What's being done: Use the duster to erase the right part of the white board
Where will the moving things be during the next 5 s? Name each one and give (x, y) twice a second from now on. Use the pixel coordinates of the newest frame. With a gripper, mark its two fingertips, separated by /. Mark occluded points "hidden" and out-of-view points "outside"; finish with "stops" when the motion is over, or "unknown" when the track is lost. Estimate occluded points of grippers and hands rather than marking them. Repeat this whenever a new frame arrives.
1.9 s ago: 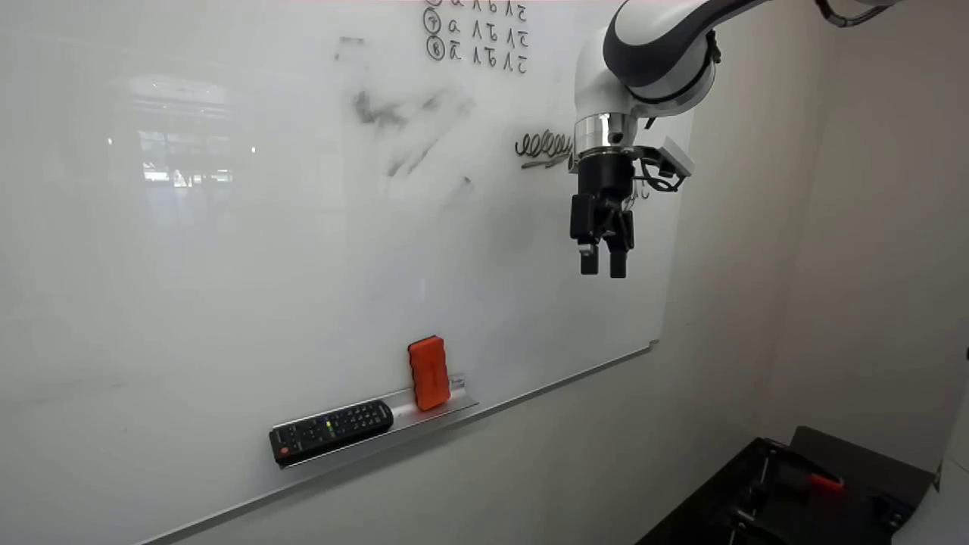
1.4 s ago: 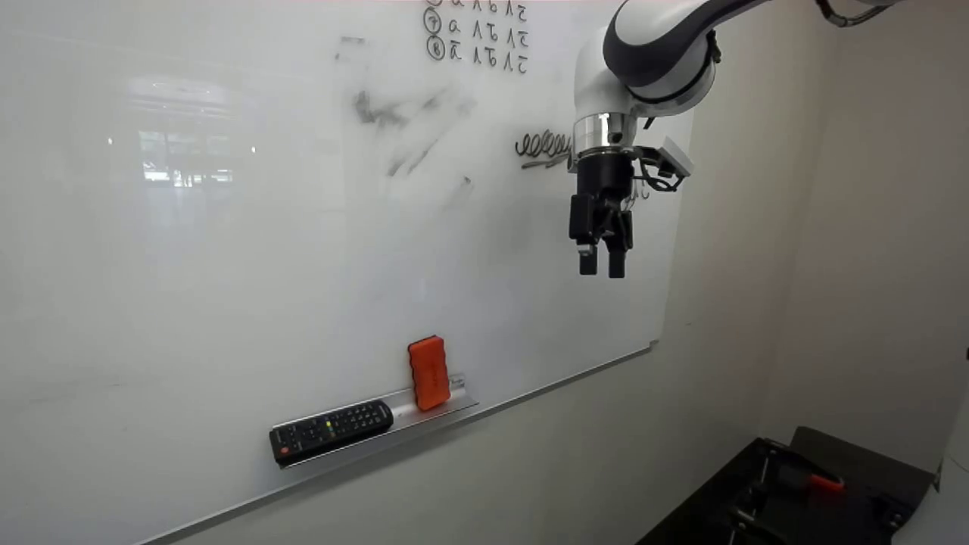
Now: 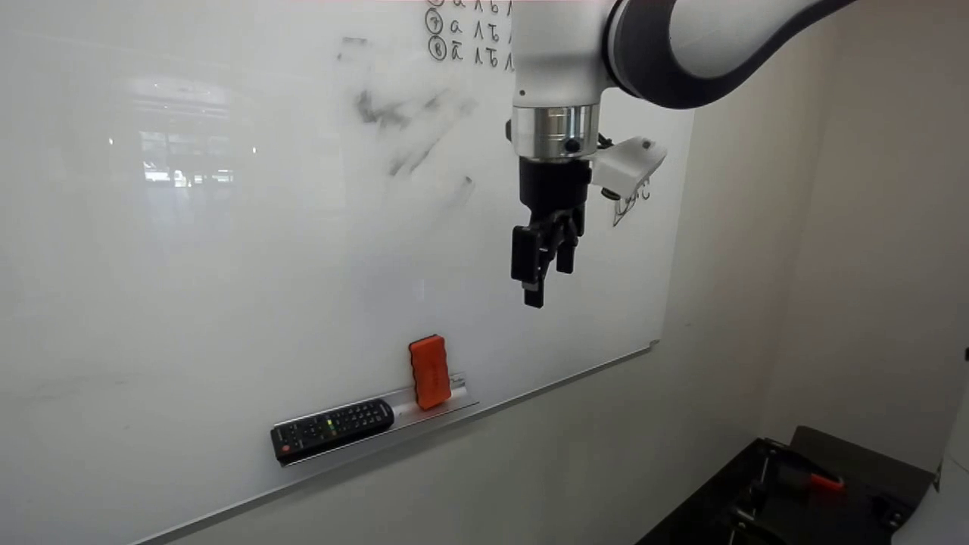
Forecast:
gripper: (562, 272)/(534, 302) (524, 305)/(490, 345) (507, 332)/(473, 373) (491, 328)/(454, 372) (469, 331)/(426, 372) (469, 338)/(426, 378) (463, 347)/(417, 384) (490, 367)/(446, 396) (482, 363)/(439, 393) stops

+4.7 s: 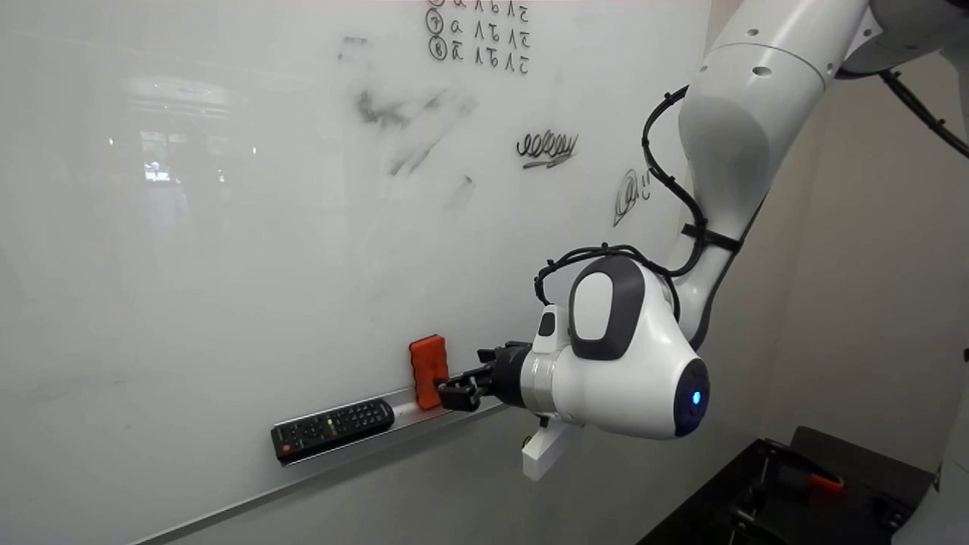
gripper: (480, 359)/(440, 387) (474, 362)/(435, 391) (462, 380)/(423, 409) (453, 342)/(410, 355) (466, 351)/(423, 363) (467, 359)/(425, 374) (457, 372)/(412, 394) (457, 358)/(415, 382) stops

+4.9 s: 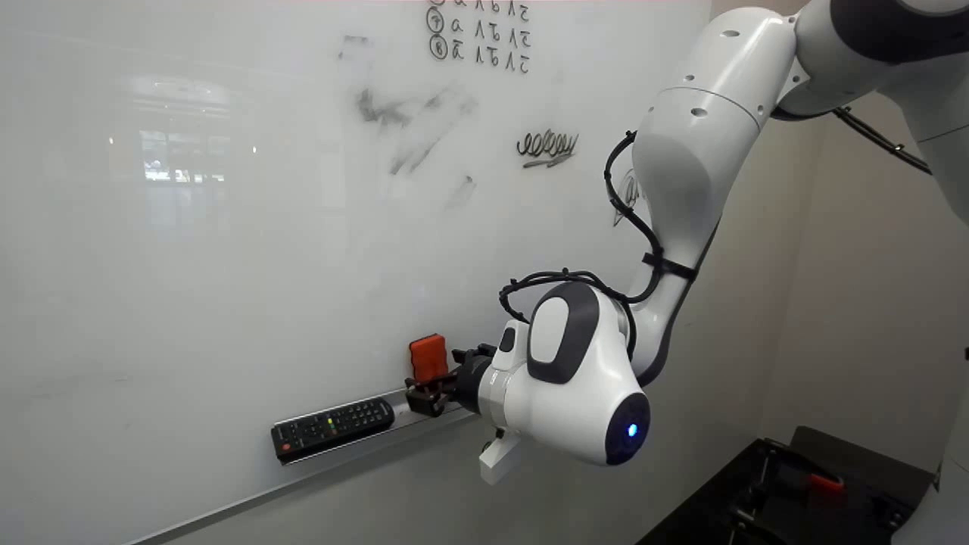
orange whiteboard duster: (430, 372) (430, 372) (431, 372) (434, 363) (449, 312) (469, 242) (476, 224) (485, 191) (530, 132) (573, 150) (585, 156)
gripper: (454, 359)/(412, 387) (457, 359)/(416, 386) (447, 363)/(423, 377) (448, 361)/(425, 375) (465, 307)/(440, 319) (482, 232)/(457, 240) (492, 222)/(467, 230) (499, 196)/(475, 192) (544, 139)/(525, 121) (587, 151)/(568, 134) (598, 161)/(580, 146)

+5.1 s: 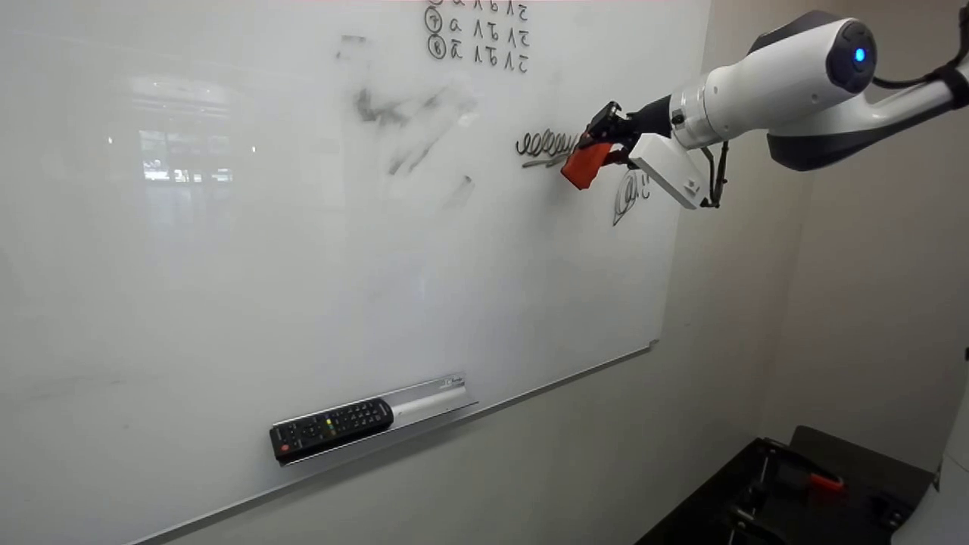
orange whiteboard duster: (587, 157) (624, 163) (644, 173) (653, 176) (663, 173) (673, 170) (680, 167) (673, 161) (661, 154) (651, 156) (643, 174)
gripper: (600, 161)/(581, 146) (636, 166)/(621, 148) (658, 178)/(643, 162) (659, 177)/(644, 161) (681, 173)/(669, 154) (681, 177)/(671, 157) (694, 173)/(690, 151) (682, 173)/(680, 151) (663, 164)/(666, 144) (653, 167)/(658, 148) (650, 179)/(654, 160)

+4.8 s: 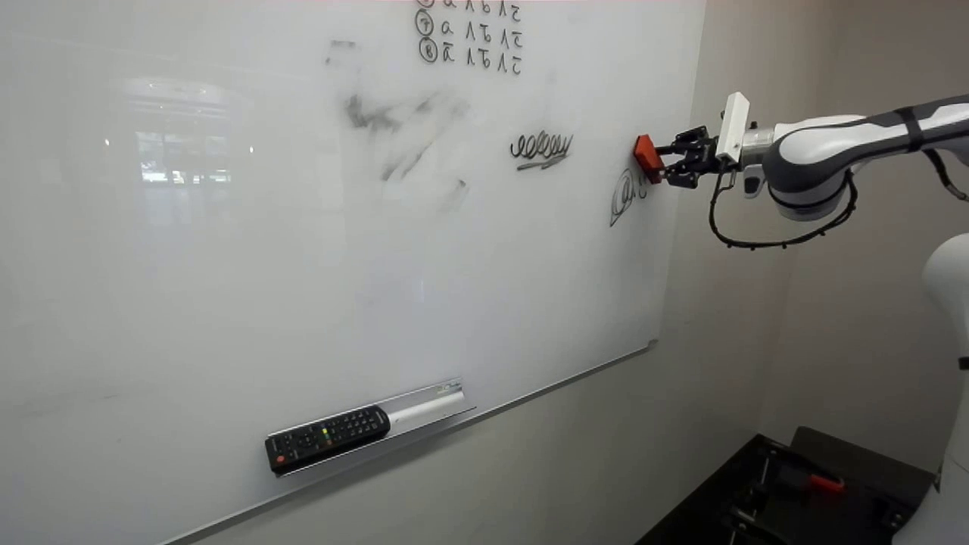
orange whiteboard duster: (648, 159) (637, 196) (624, 218) (635, 149) (640, 148) (645, 151) (647, 157) (641, 170) (628, 205) (616, 222) (610, 190)
gripper: (651, 171)/(656, 152) (641, 208)/(643, 188) (629, 231)/(628, 211) (636, 163)/(641, 140) (652, 164)/(657, 144) (650, 169)/(655, 150) (649, 171)/(654, 151) (644, 185)/(648, 165) (632, 221)/(633, 201) (621, 245)/(621, 225) (617, 240)/(617, 219)

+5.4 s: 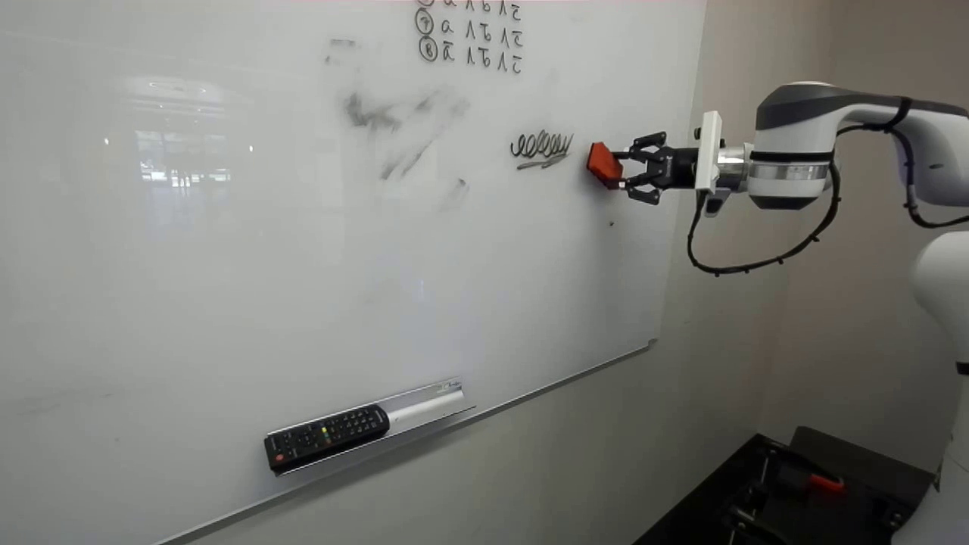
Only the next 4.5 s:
orange whiteboard duster: (604, 165) (597, 158) (588, 173) (553, 186) (521, 215) (509, 245) (495, 283) (485, 337) (486, 277) (485, 268)
gripper: (608, 182)/(610, 159) (598, 182)/(599, 157) (591, 196)/(588, 170) (566, 201)/(561, 172) (528, 230)/(516, 196) (523, 249)/(507, 218) (509, 287)/(489, 262) (499, 334)/(477, 329) (500, 274)/(483, 275) (496, 259)/(480, 261)

